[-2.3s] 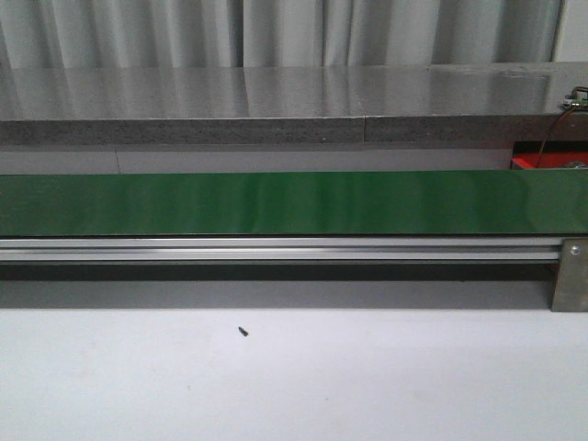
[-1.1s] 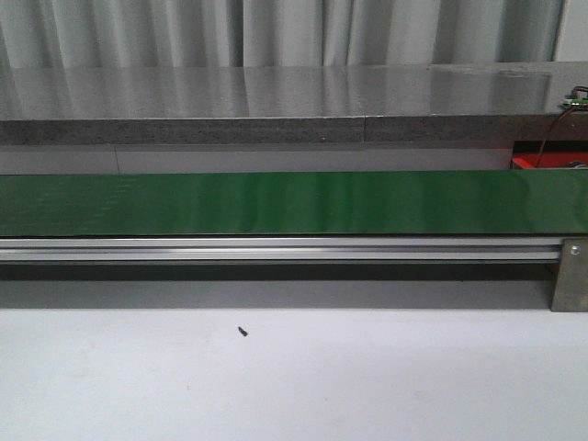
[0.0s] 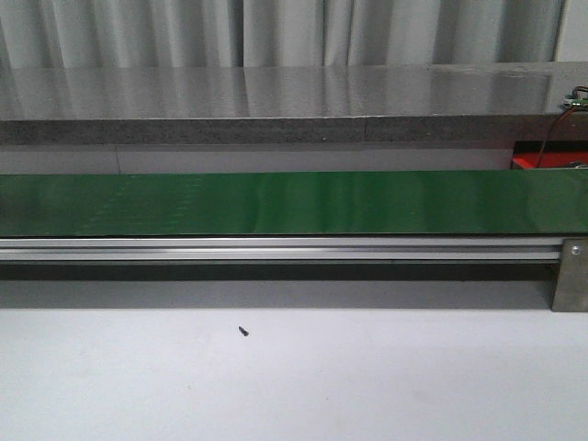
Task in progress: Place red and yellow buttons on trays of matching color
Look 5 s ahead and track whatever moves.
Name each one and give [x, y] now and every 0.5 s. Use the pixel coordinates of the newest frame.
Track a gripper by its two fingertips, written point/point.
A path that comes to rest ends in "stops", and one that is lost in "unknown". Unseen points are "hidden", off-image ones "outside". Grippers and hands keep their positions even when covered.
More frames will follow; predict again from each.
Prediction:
red push button with yellow tab: hidden hidden [5, 178] [36, 175] [71, 175] [110, 174] [149, 174] [188, 174] [226, 173] [264, 173] [305, 172]

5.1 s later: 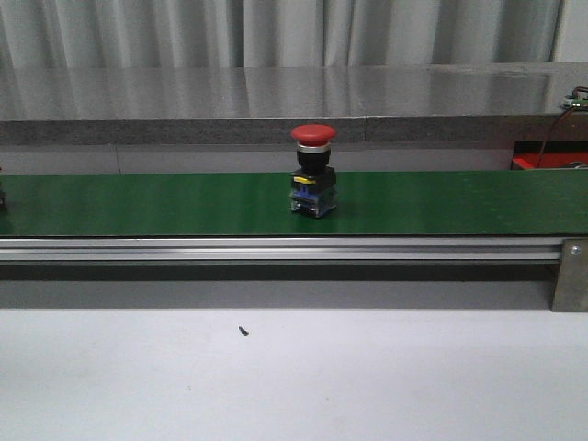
red push button with yellow tab: [313, 172] [355, 172] [394, 171] [434, 170] [466, 170] hidden hidden hidden hidden hidden hidden
red push button with blue base: [1, 191] [15, 175] [50, 175] [87, 174] [125, 173] [165, 173] [205, 172] [243, 172] [283, 171] [322, 171] [361, 171]
robot's right gripper: outside outside outside outside [579, 98]/outside [492, 142]/[556, 142] [512, 161]/[547, 160] outside outside outside outside

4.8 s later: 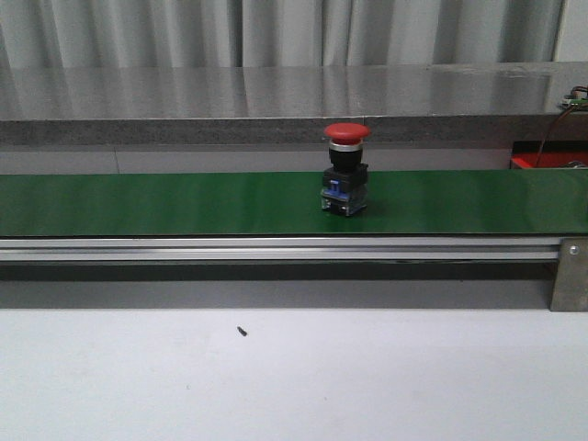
red push button with blue base: [345, 171] [385, 170] [429, 169] [470, 169] [498, 122] [582, 98] [584, 150] [586, 161] stops
robot's right gripper: outside outside [484, 109]/[527, 104] [462, 165]/[501, 159] [489, 124]/[513, 122] outside [581, 165]/outside [585, 158]/outside outside outside outside

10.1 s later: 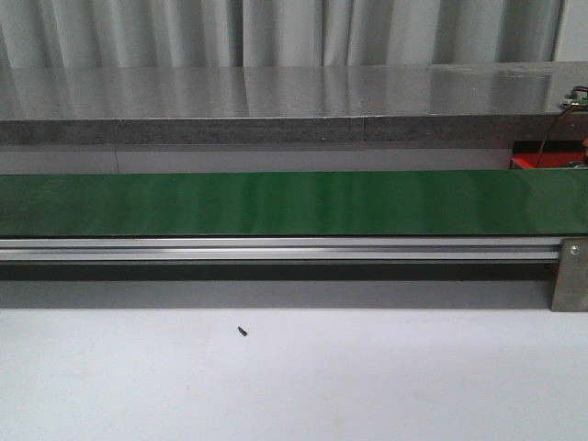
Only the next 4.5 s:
red push button with blue base: hidden hidden [2, 186] [14, 179] [42, 175] [79, 175] [119, 174] [157, 173] [194, 173] [232, 173]

